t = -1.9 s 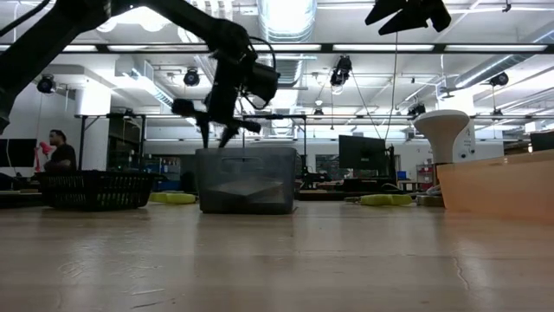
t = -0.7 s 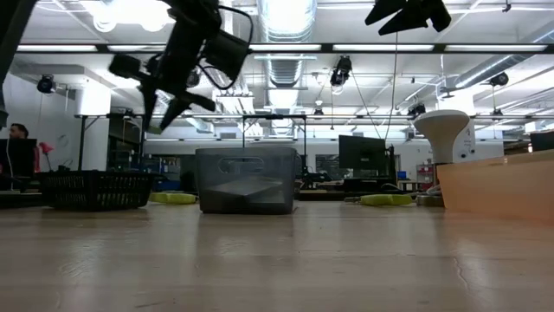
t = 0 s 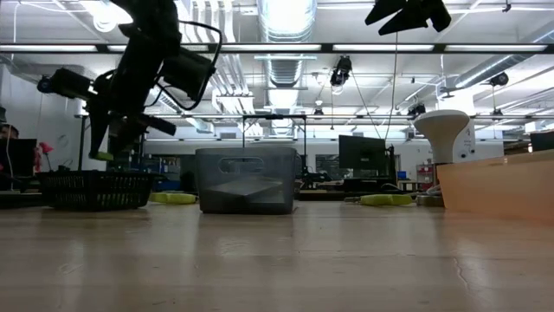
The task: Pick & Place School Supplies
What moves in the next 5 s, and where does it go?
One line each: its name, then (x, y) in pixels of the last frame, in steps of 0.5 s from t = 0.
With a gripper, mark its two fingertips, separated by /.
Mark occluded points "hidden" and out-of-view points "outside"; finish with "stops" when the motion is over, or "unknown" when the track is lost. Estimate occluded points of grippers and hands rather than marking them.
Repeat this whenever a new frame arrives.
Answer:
robot's left gripper: (93, 150)/(106, 154) (80, 172)/(94, 175) (79, 180)/(93, 182) (76, 179)/(90, 182) (65, 177)/(88, 182) (75, 166)/(100, 172) (129, 136)/(150, 137) (166, 124)/(184, 125) (166, 127)/(184, 128) (153, 131)/(166, 139) (149, 149)/(160, 156)

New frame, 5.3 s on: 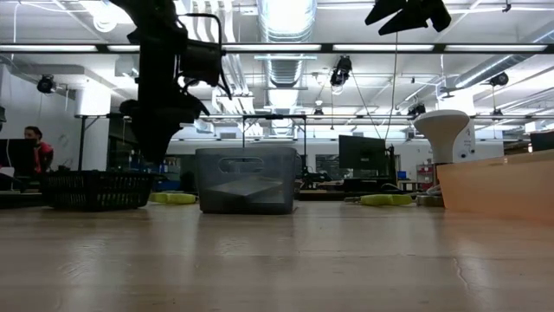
yellow-handled pliers: (177, 198) (177, 198) (177, 198) (177, 198) (177, 198) (178, 198) (179, 198) (205, 177) (238, 120) (262, 74) (278, 54)
robot's left gripper: (148, 157)/(157, 160) (172, 154)/(182, 150) (164, 159)/(170, 158) (155, 178)/(160, 178) (156, 190)/(162, 191) (151, 199)/(157, 199) (159, 198)/(160, 198) (175, 185)/(177, 185) (223, 129)/(225, 128) (251, 85)/(252, 83) (269, 67)/(270, 64)
robot's right gripper: (366, 23)/(378, 33) (366, 23)/(378, 33) (366, 23)/(378, 33) (366, 23)/(378, 33) (366, 23)/(378, 33) (366, 23)/(379, 33) (366, 23)/(378, 33) (366, 23)/(378, 33) (366, 23)/(378, 33) (366, 22)/(378, 32) (348, 2)/(362, 17)

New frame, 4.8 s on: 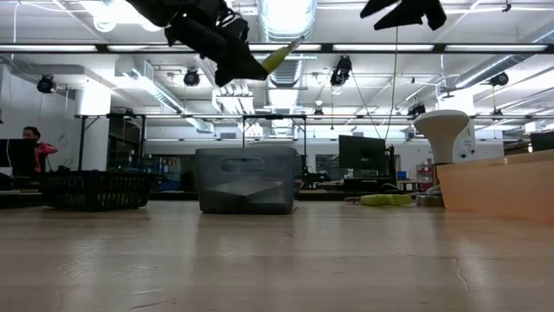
yellow-handled pliers: (274, 60) (282, 46) (285, 37) (289, 25) (289, 11) (288, 5) stops
robot's left gripper: (262, 76)/(263, 74) (271, 63)/(272, 61) (273, 61)/(274, 59) (281, 44)/(281, 42) (288, 24)/(288, 23) (291, 14)/(290, 12) stops
robot's right gripper: (362, 17)/(374, 28) (346, 13)/(362, 23) (328, 14)/(339, 23) (308, 18)/(318, 24) outside/(306, 4) outside outside outside outside stops

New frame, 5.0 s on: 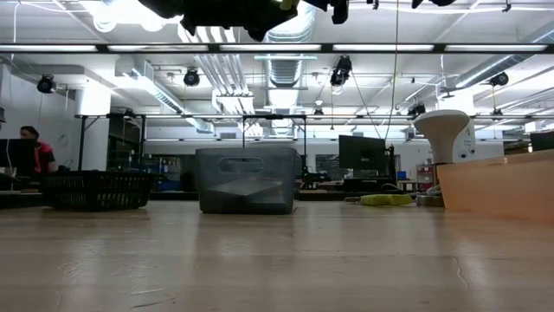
yellow-handled pliers: (288, 1) (293, 2) (316, 4) (377, 14) (436, 44) (494, 79) (524, 112) (543, 142) hidden hidden hidden
robot's left gripper: (293, 11)/(292, 9) (293, 18)/(292, 11) (267, 53)/(273, 52) (260, 65)/(266, 65) (245, 82)/(252, 84) (243, 90)/(249, 93) stops
robot's right gripper: outside outside outside outside/(359, 4) (456, 45)/(462, 47) (504, 81)/(510, 82) (547, 115)/outside outside outside outside (435, 95)/(454, 104)

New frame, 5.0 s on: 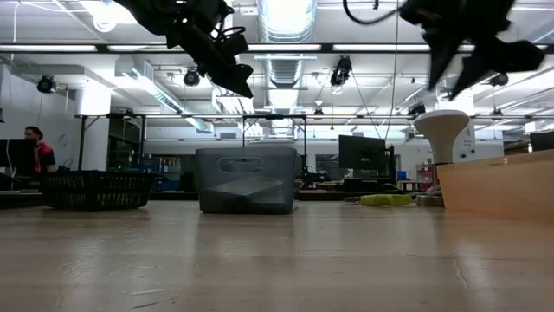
robot's right gripper: (435, 95)/(454, 104) (375, 89)/(388, 95) (367, 150)/(377, 152) (373, 184)/(380, 183) (371, 191)/(376, 191) (370, 196)/(374, 196) (354, 174)/(359, 174) (363, 175)/(369, 175) (364, 175)/(370, 174) stops

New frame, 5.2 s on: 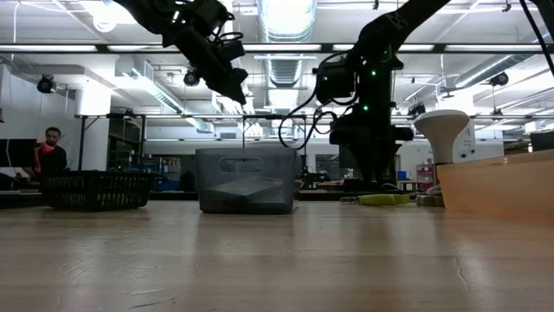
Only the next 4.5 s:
yellow-handled pliers: (378, 199) (378, 199) (378, 199) (375, 198) (342, 158) (333, 85) (397, 56) (473, 63) (530, 101) hidden
robot's right gripper: (366, 181)/(377, 178) (370, 197)/(380, 195) (375, 206)/(383, 205) (373, 203)/(375, 203) (337, 161)/(339, 161) (331, 85)/(333, 87) (375, 20)/(378, 24) (470, 47)/(477, 49) outside outside

